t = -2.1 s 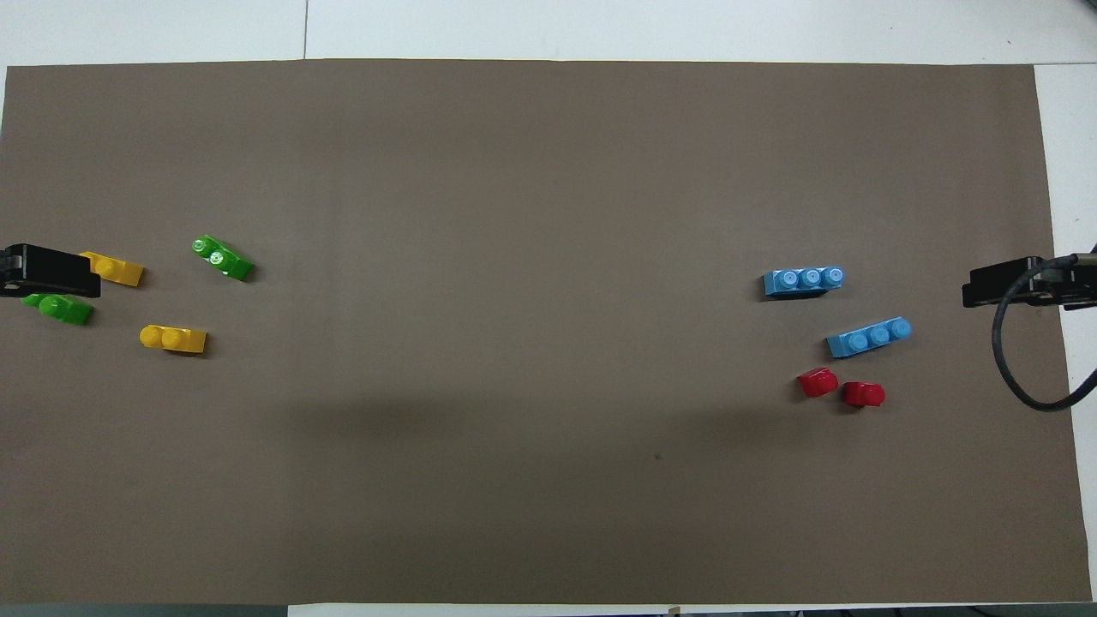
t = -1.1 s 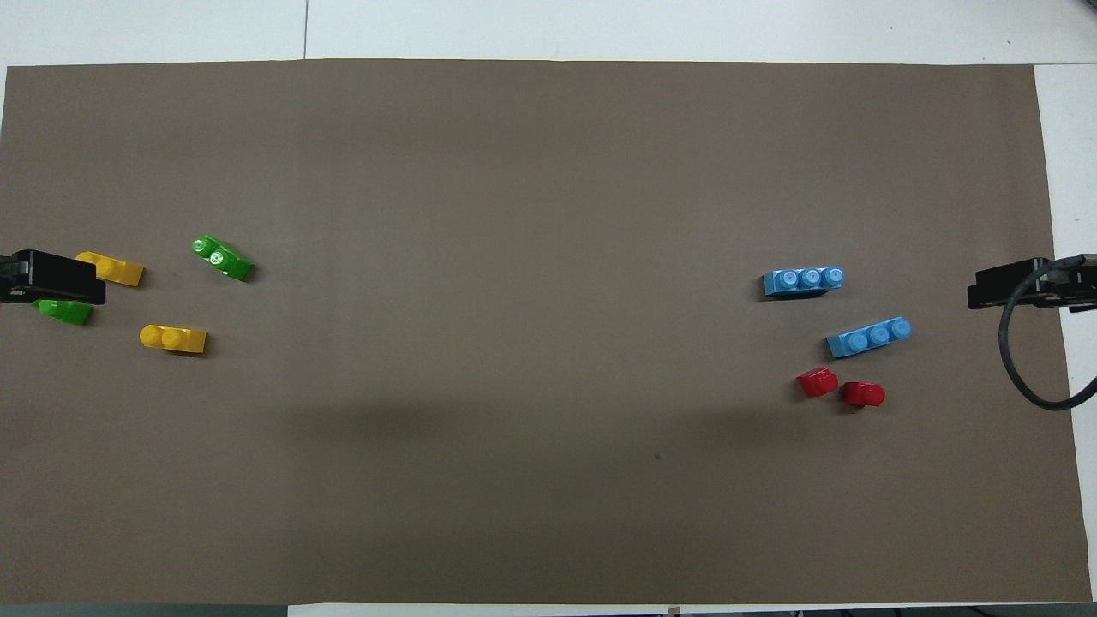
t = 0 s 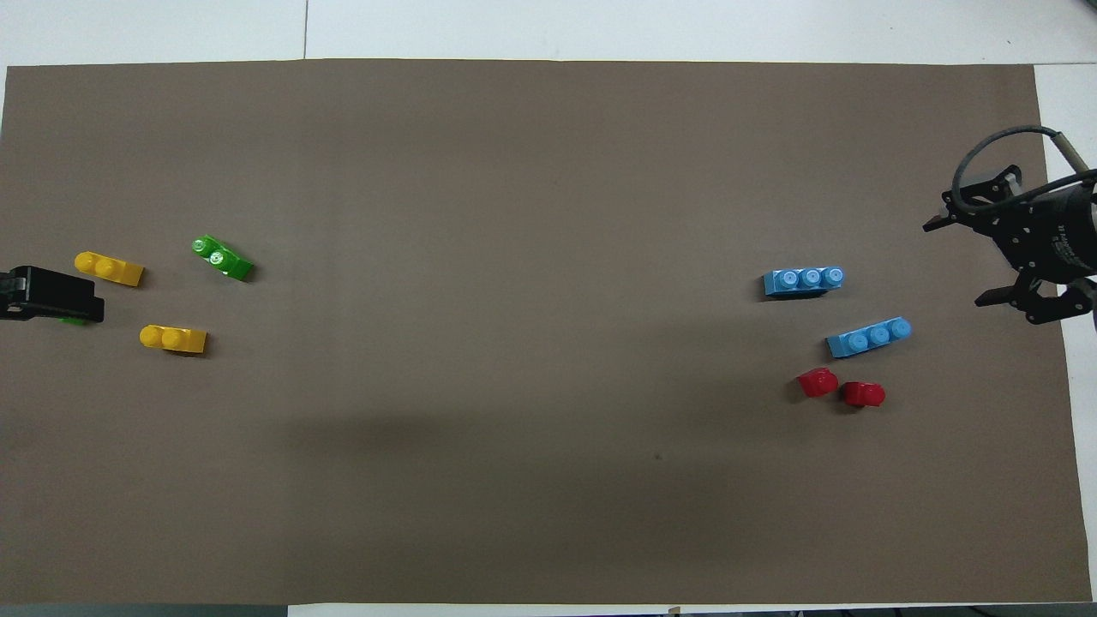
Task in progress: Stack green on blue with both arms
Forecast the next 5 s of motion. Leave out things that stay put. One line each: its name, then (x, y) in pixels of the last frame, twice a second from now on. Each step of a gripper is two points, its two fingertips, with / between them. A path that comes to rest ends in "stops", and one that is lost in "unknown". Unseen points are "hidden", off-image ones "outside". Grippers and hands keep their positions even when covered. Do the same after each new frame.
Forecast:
long blue brick: (804, 281) (804, 281) (804, 281) (804, 281) (804, 281) (804, 281) (804, 282) (800, 278) (764, 250) (656, 249) (569, 274)
robot's left gripper: (89, 310)/outside (104, 312)/(4, 320) (144, 281)/(65, 326) (157, 269)/(88, 318) (177, 249)/(122, 301) (199, 235)/(152, 287) (202, 226)/(161, 278) (198, 212)/(165, 266) (215, 218)/(182, 269) (225, 230)/(193, 275) (222, 242)/(202, 267)
robot's right gripper: (983, 295)/(934, 226) (933, 299)/(910, 228) (902, 291)/(888, 223) (875, 300)/(865, 237) (861, 297)/(855, 236) (846, 307)/(840, 247) (829, 308)/(824, 259) (825, 294)/(822, 272) (787, 256)/(783, 233) (686, 260)/(683, 235) (577, 294)/(578, 269)

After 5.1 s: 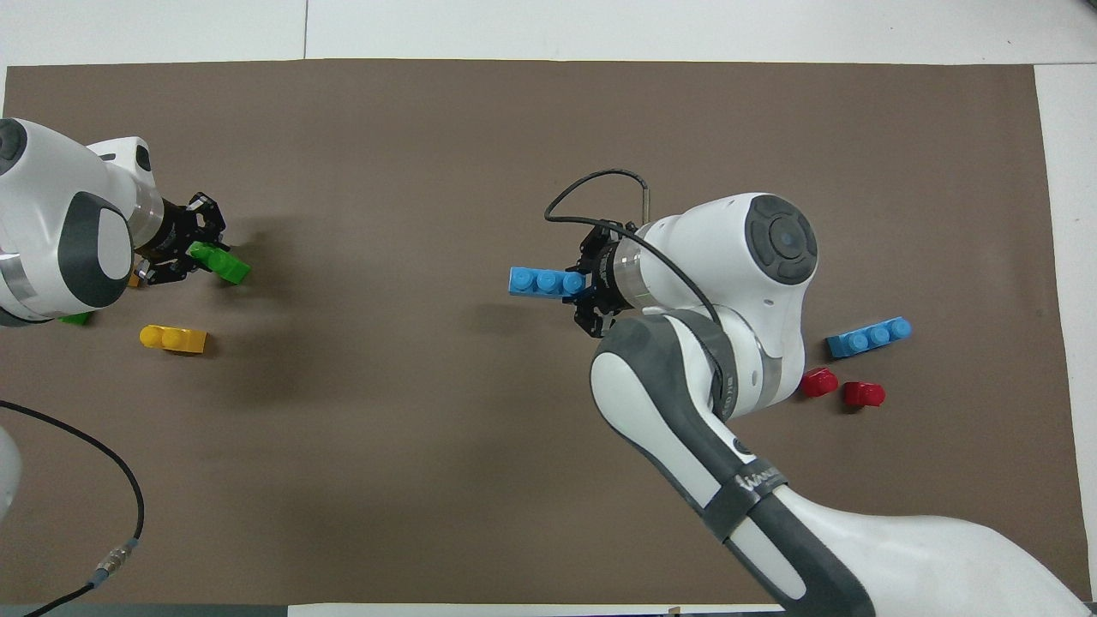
green brick: (219, 262) (223, 257) (227, 245) (284, 243) (407, 279) (462, 315) (492, 336) stops
long blue brick: (547, 283) (505, 317) (504, 329) (510, 335) stops
robot's left gripper: (219, 246)/(205, 263) (224, 237)/(211, 255) (205, 223)/(197, 246) (288, 231)/(284, 256) (394, 263)/(393, 288) (451, 301)/(451, 325) (482, 328)/(482, 352) (483, 321)/(484, 344) (487, 319)/(487, 342) (469, 298)/(470, 346) (422, 267)/(418, 331)
robot's right gripper: (558, 306)/(560, 282) (522, 339)/(524, 316) (528, 346)/(529, 324) (532, 347)/(534, 325) (532, 348)/(533, 325) (532, 348)/(533, 325) (532, 347)/(533, 325) (532, 347)/(533, 325) (532, 347)/(533, 325) (534, 348)/(536, 320) (562, 343)/(572, 284)

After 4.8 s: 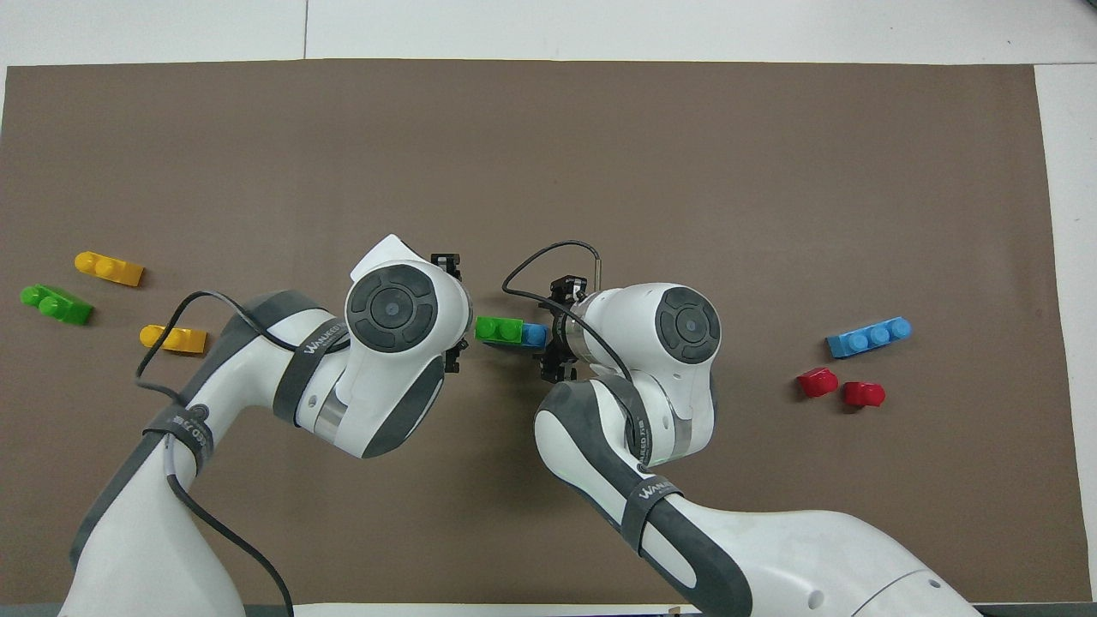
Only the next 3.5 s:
robot's left gripper: (442, 275)/(442, 338) (382, 253)/(366, 316) (289, 232)/(253, 288) (193, 243)/(122, 272) (150, 252)/(65, 268) (108, 273)/(15, 282) stops
robot's right gripper: (545, 353)/(552, 298) (618, 321)/(620, 259) (755, 304)/(734, 234) (872, 303)/(820, 242) (987, 306)/(905, 276) (1043, 306)/(951, 296) (1053, 313)/(961, 306) (1066, 313)/(972, 308)

